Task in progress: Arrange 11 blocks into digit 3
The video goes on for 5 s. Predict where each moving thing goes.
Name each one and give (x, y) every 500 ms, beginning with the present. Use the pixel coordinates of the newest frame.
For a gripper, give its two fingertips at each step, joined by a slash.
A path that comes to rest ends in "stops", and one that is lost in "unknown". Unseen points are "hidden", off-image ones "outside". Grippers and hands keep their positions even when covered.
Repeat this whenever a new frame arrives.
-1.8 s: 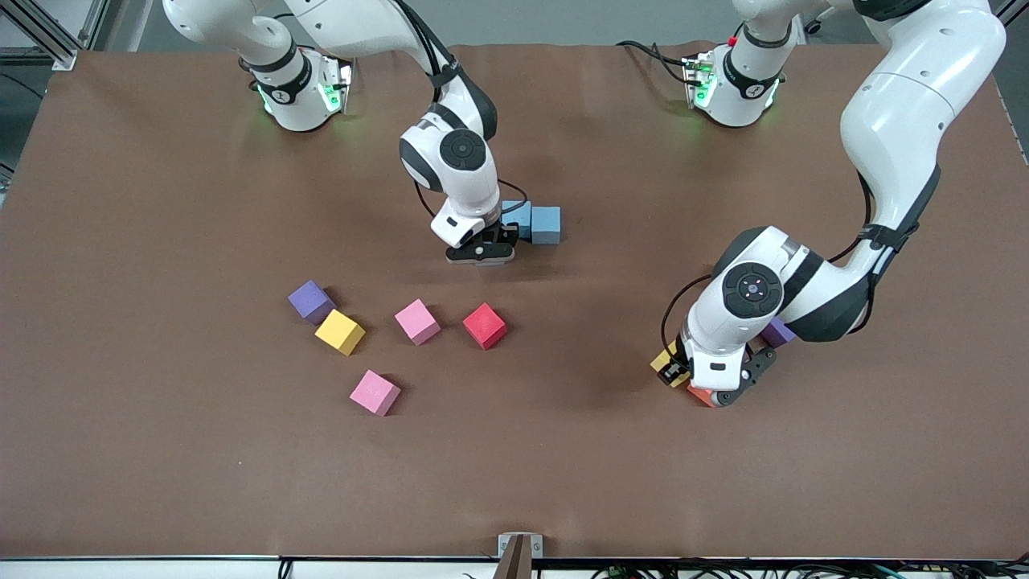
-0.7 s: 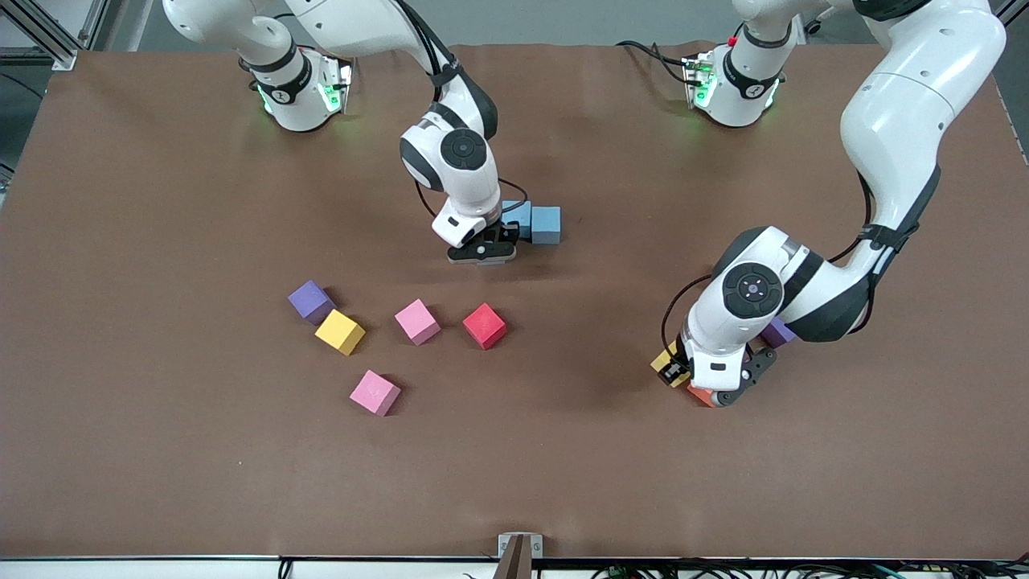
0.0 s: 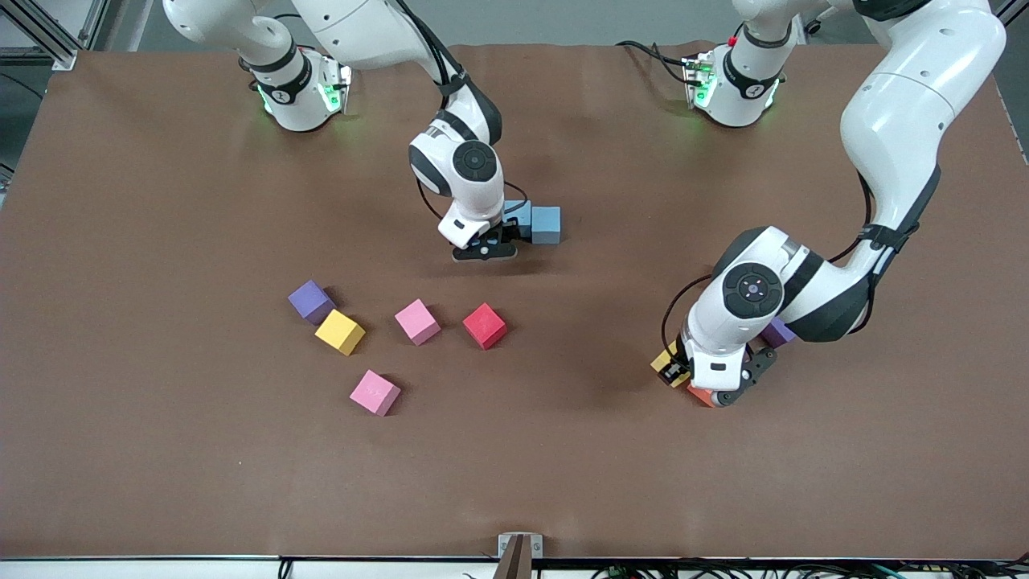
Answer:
robot's right gripper: (466, 246)/(505, 243) (466, 249)/(506, 247) (468, 243)/(509, 242) (445, 243)/(489, 246) (396, 265)/(440, 276) (374, 274)/(417, 288) (395, 274)/(430, 302) (431, 294)/(461, 327) (455, 311)/(482, 344) (472, 313)/(498, 344) (476, 324)/(493, 344)

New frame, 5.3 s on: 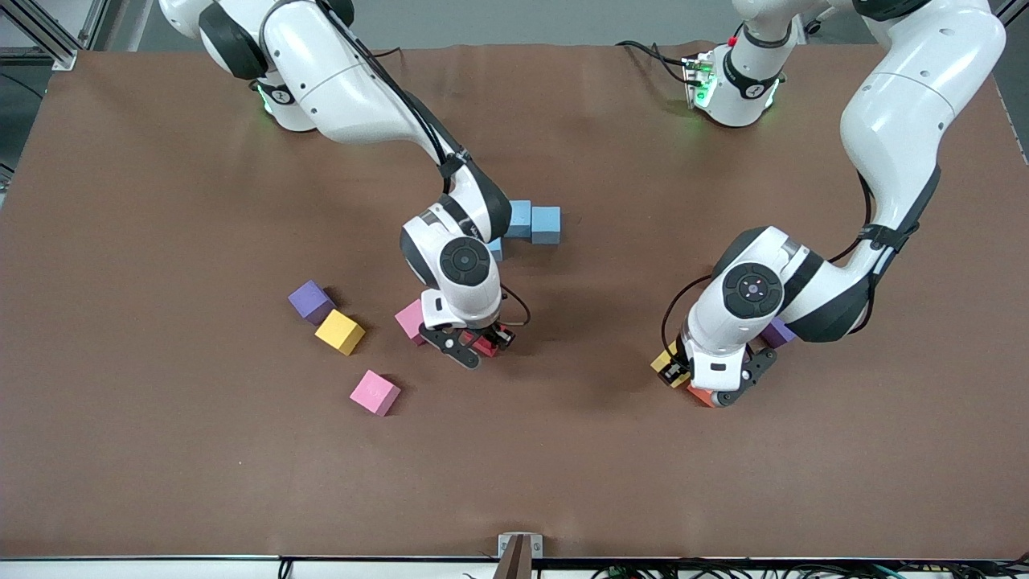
red block: (484, 331) (481, 325) (481, 307) (479, 284) (482, 277) (484, 274) stops
robot's right gripper: (473, 329)/(495, 344) (466, 328)/(493, 330) (469, 314)/(495, 312) (463, 292)/(488, 289) (468, 286)/(493, 283) (471, 283)/(496, 281) (468, 277)/(493, 275) (473, 278)/(499, 277) stops

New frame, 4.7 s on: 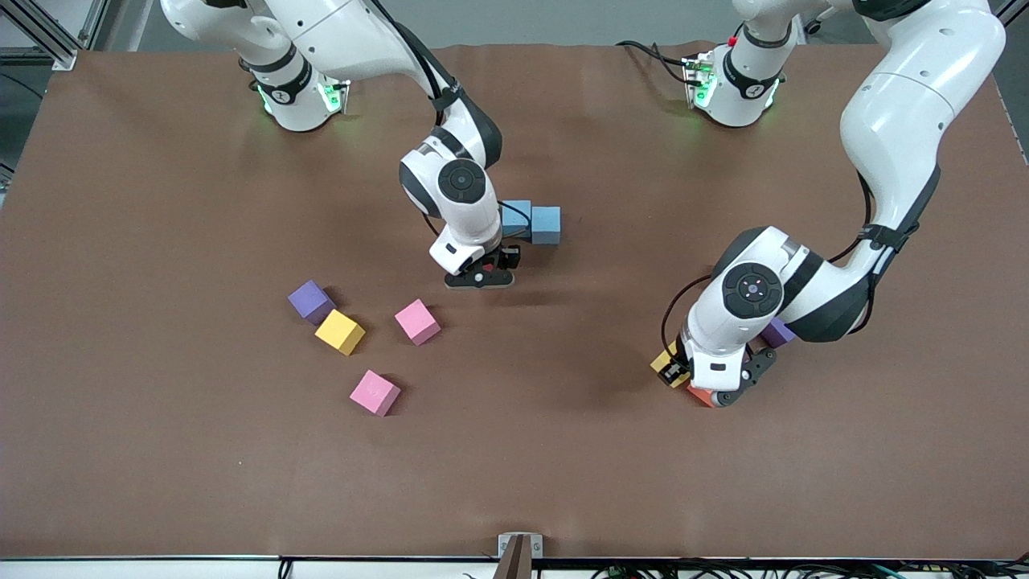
yellow block: (672, 365) (672, 365) (672, 365) (672, 365) (672, 365) (672, 365) (672, 365) (667, 365) (654, 358) (627, 342) (592, 313)
robot's left gripper: (671, 375)/(689, 358) (671, 375)/(689, 358) (670, 375)/(689, 358) (670, 375)/(689, 358) (670, 375)/(689, 358) (670, 375)/(689, 358) (671, 376)/(689, 358) (665, 376)/(684, 358) (653, 371)/(671, 352) (626, 355)/(639, 333) (599, 325)/(601, 300)
robot's right gripper: (476, 273)/(502, 272) (474, 273)/(500, 272) (474, 273)/(500, 272) (474, 273)/(500, 272) (474, 273)/(500, 272) (467, 273)/(508, 271) (454, 274)/(496, 274) (385, 307)/(428, 317) (385, 307)/(414, 336) (398, 309)/(423, 341) (403, 311)/(423, 337)

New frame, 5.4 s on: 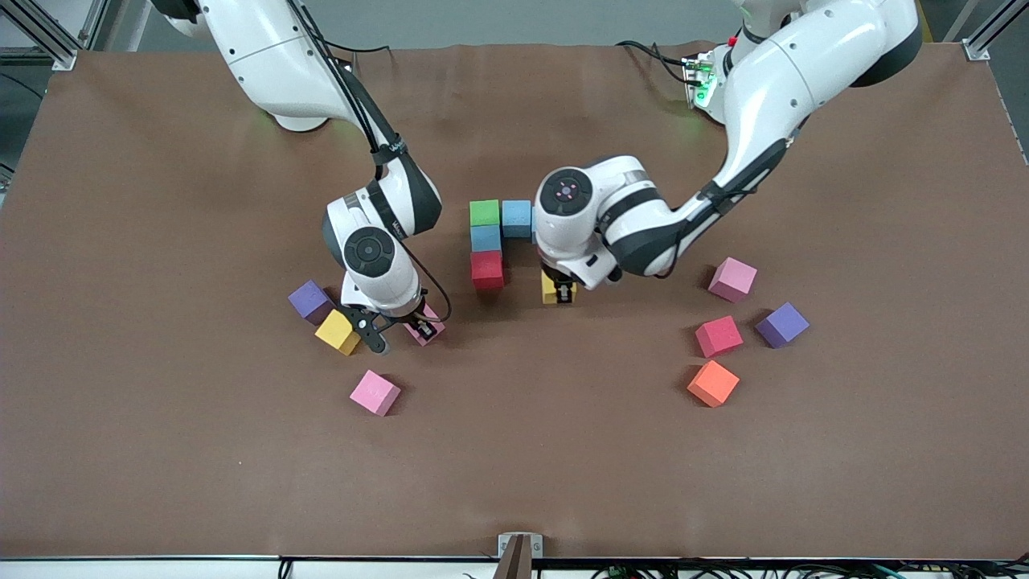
pink block: (423, 322) (430, 320) (437, 323) (452, 319) (463, 313) (472, 307) (480, 302) (484, 299) stops
yellow block: (559, 286) (538, 278) (526, 270) stops
robot's left gripper: (564, 297)/(562, 273) (541, 287)/(541, 264) (530, 280)/(530, 257) (523, 281)/(523, 259) (521, 282)/(521, 259) (523, 295)/(523, 257) (521, 295)/(521, 256) (541, 292)/(541, 251) (585, 327)/(588, 284) (631, 362)/(644, 320) (679, 393)/(698, 353)
robot's right gripper: (409, 314)/(424, 333) (417, 316)/(437, 325) (421, 324)/(443, 323) (437, 323)/(460, 321) (452, 321)/(475, 319) (460, 318)/(483, 315) (469, 310)/(492, 307) (472, 306)/(494, 303) stops

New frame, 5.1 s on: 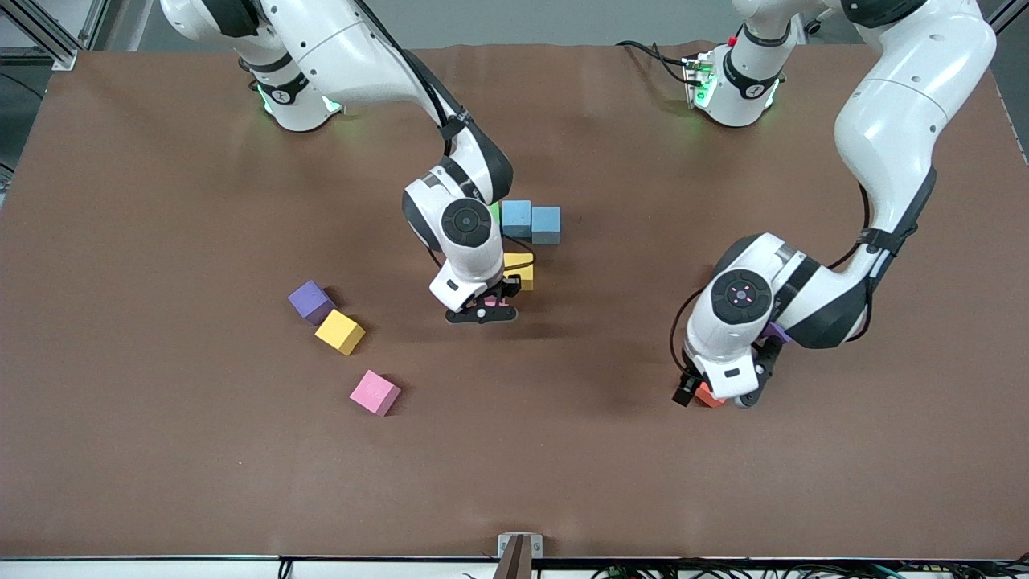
orange block: (712, 383) (712, 383) (712, 383) (712, 383) (696, 378) (669, 370) (617, 316) (576, 277) (565, 280) (554, 276) (550, 273)
robot's left gripper: (683, 394)/(703, 354) (705, 406)/(728, 369) (714, 410)/(735, 372) (706, 410)/(727, 373) (705, 403)/(718, 380) (678, 386)/(681, 361) (624, 327)/(622, 303) (580, 286)/(580, 262) (570, 293)/(570, 271) (558, 288)/(558, 265) (553, 283)/(553, 260)
robot's right gripper: (477, 300)/(499, 299) (474, 299)/(501, 298) (465, 300)/(508, 298) (414, 300)/(460, 305) (323, 301)/(371, 317) (313, 302)/(356, 321) (324, 331)/(362, 355) (326, 373)/(363, 398) (340, 379)/(376, 404) (357, 390)/(381, 406) (376, 389)/(393, 400)

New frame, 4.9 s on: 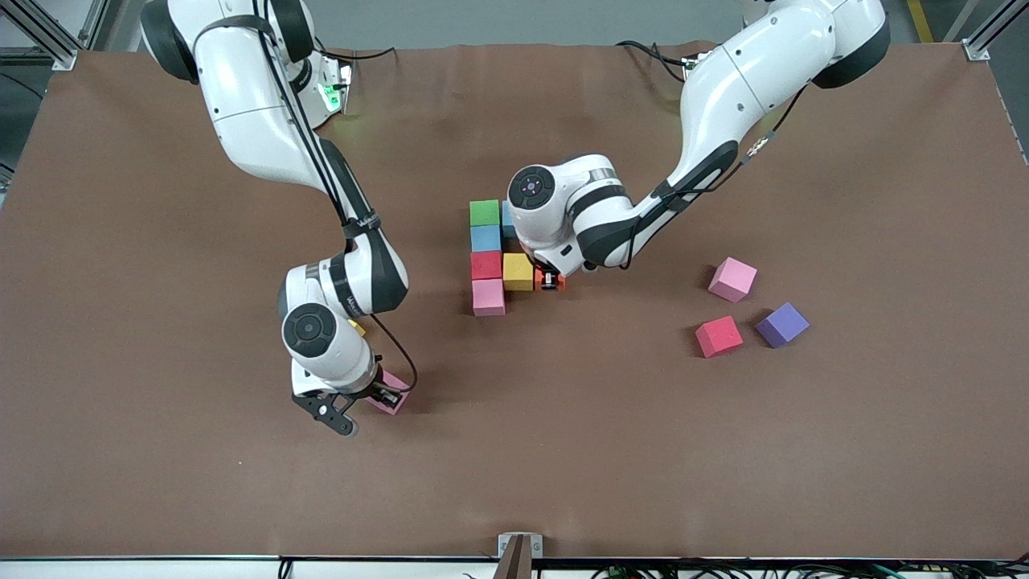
pink block: (386, 391) (416, 380) (445, 366) (470, 351) (487, 338) (490, 330) stops
robot's left gripper: (553, 283)/(553, 261) (553, 283)/(553, 260) (553, 297)/(553, 258) (562, 281)/(564, 239) (616, 315)/(632, 272) (682, 334)/(718, 302) (716, 338)/(753, 314) (712, 346)/(749, 324) (705, 344)/(741, 325) (704, 343)/(743, 327) (704, 344)/(735, 332)
robot's right gripper: (371, 390)/(390, 402) (402, 380)/(421, 388) (430, 368)/(450, 372) (460, 353)/(481, 355) (477, 341)/(497, 341) (479, 335)/(500, 335) stops

